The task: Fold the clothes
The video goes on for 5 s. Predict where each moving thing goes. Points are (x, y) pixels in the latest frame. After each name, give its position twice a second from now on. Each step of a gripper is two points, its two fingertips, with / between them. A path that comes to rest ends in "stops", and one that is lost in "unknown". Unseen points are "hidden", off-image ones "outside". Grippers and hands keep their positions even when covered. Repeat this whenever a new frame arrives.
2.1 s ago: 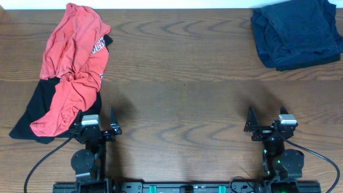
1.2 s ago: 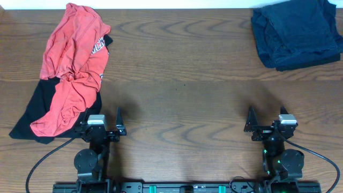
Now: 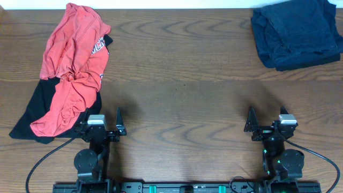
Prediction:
red t-shirt: (74, 70) (74, 70) (74, 70) (74, 70) (74, 70) (74, 70) (74, 70) (75, 70) (75, 68) (77, 67) (89, 62)
robot's left gripper: (90, 108)/(119, 108) (90, 109)/(119, 109) (85, 99)/(115, 99) (88, 81)/(117, 79) (79, 55)/(107, 50) (62, 61)/(85, 51) (66, 70)/(76, 65) (70, 70)/(70, 70) (65, 36)/(65, 36) outside outside
robot's right gripper: (251, 107)/(280, 107) (251, 106)/(280, 105) (254, 94)/(285, 93) (238, 67)/(266, 63) (229, 54)/(254, 50) (228, 58)/(252, 54) (230, 59)/(250, 55) (230, 59)/(250, 56) (230, 59)/(249, 56) (228, 61)/(248, 58) (209, 67)/(226, 61)

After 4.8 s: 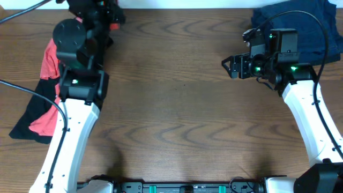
red t-shirt: (78, 68) (101, 56) (115, 63) (122, 65) (140, 65) (149, 62) (162, 87) (171, 88) (180, 88) (181, 90) (180, 92)
robot's left gripper: outside outside outside outside outside outside (53, 47)/(54, 47) (84, 45)/(85, 45) (96, 48)/(97, 48) (87, 49)/(87, 49) (87, 49)/(87, 49)
robot's right gripper: (221, 63)/(239, 59) (187, 71)/(203, 63) (140, 76)/(153, 68) (121, 88)/(132, 81) (162, 77)/(162, 77) (233, 65)/(233, 65) (245, 82)/(245, 82) (230, 70)/(230, 70) (232, 55)/(233, 55) (232, 71)/(250, 69) (234, 90)/(247, 89)

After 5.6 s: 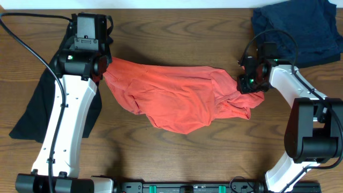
red t-shirt: (180, 94) (180, 94) (180, 94) (180, 94) (180, 94) (182, 91) (184, 86) (175, 90) (197, 115) (186, 140) (176, 102)
robot's left gripper: (87, 49)/(87, 49) (87, 49)/(87, 49) (87, 49)/(87, 49) (87, 49)/(87, 49) (87, 49)/(87, 49) (86, 42)/(87, 42) (73, 34)/(74, 34) (38, 53)/(39, 53) outside outside (44, 14)/(45, 13)
robot's right gripper: (238, 88)/(241, 88) (243, 83)/(243, 83) (240, 84)/(246, 84) (240, 86)/(244, 85) (241, 90)/(241, 90) (247, 74)/(247, 74) (282, 59)/(282, 59) (321, 68)/(321, 68) outside outside (310, 38)/(310, 38)

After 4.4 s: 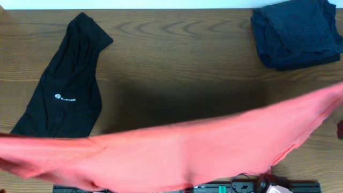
red t-shirt: (189, 148) (176, 107) (175, 85) (179, 84) (178, 85) (177, 97) stops
robot's left gripper: outside (28, 20)/(30, 20) (78, 1)/(79, 1) outside (103, 9)/(103, 9) (98, 41)/(98, 41) (95, 59)/(96, 59) (93, 65)/(101, 65) (91, 73)/(105, 73) (84, 78)/(104, 74) (97, 122)/(115, 113)
robot's right gripper: outside (318, 42)/(318, 42) (271, 22)/(271, 22) (261, 14)/(261, 14) (258, 28)/(258, 28) (258, 47)/(258, 47) (253, 67)/(253, 67) (249, 69)/(256, 69) (245, 70)/(260, 71) (260, 58)/(283, 61) (250, 80)/(278, 85)

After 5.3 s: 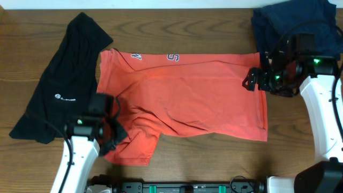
robot's left gripper: (111, 145)/(122, 136) (117, 161)/(125, 151) (121, 160)/(126, 153) (126, 151)/(126, 151) (124, 130)/(125, 130) (121, 126)/(122, 125) (118, 126)/(119, 125) (118, 127)/(118, 127) (118, 130)/(118, 130) (111, 119)/(112, 119) (103, 115)/(103, 114)
robot's right gripper: (243, 84)/(268, 89) (242, 82)/(267, 87) (242, 82)/(267, 87) (243, 86)/(266, 91) (247, 115)/(266, 123) (250, 129)/(266, 138) (252, 132)/(266, 140) (258, 133)/(265, 137) (261, 137)/(261, 137) (273, 114)/(273, 114) (277, 124)/(277, 124)

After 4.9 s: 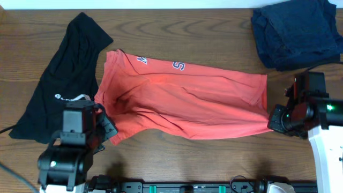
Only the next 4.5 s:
red t-shirt: (176, 97) (180, 94) (181, 93) (181, 93) (181, 92) (181, 92) (181, 92) (181, 92) (182, 93) (188, 96)
robot's left gripper: (105, 119)/(106, 118) (103, 96)/(104, 95) (113, 72)/(113, 71) (117, 67)/(118, 67) (119, 69)/(120, 68) (110, 74)/(133, 66) (103, 68)/(129, 62) (91, 77)/(118, 72) (79, 80)/(107, 75) (76, 82)/(104, 77)
robot's right gripper: (276, 125)/(276, 125) (274, 116)/(274, 116) (277, 100)/(277, 100) (270, 88)/(270, 88) (264, 83)/(268, 84) (252, 86)/(269, 93) (256, 96)/(276, 103) (255, 102)/(274, 109) (247, 100)/(262, 104) (256, 106)/(256, 106)

